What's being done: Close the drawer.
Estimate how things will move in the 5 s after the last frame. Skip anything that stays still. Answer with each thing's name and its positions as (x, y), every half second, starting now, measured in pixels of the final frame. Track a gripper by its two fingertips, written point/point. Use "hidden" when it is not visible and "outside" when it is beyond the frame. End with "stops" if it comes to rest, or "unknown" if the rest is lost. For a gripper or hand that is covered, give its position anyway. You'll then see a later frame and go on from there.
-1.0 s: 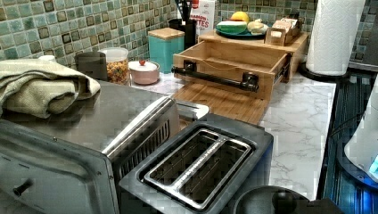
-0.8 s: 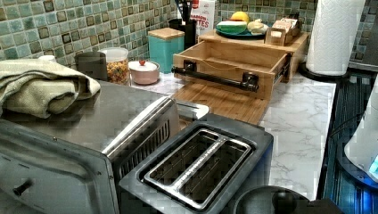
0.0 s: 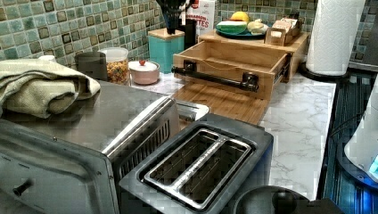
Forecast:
wooden drawer with black handle: (230, 67) (230, 67) (230, 67) (230, 67) (230, 67) (232, 66) (236, 64) (243, 58) (246, 56) stops
black robot gripper: (169, 34)/(172, 33) (191, 66)/(194, 65) (200, 87)/(204, 86) (199, 86)/(203, 85) (199, 85)/(202, 84) (200, 83)/(203, 82) (207, 80)/(211, 79) (217, 71)/(221, 70) (223, 67)/(226, 66) (227, 63)/(230, 62) (226, 63)/(230, 62)

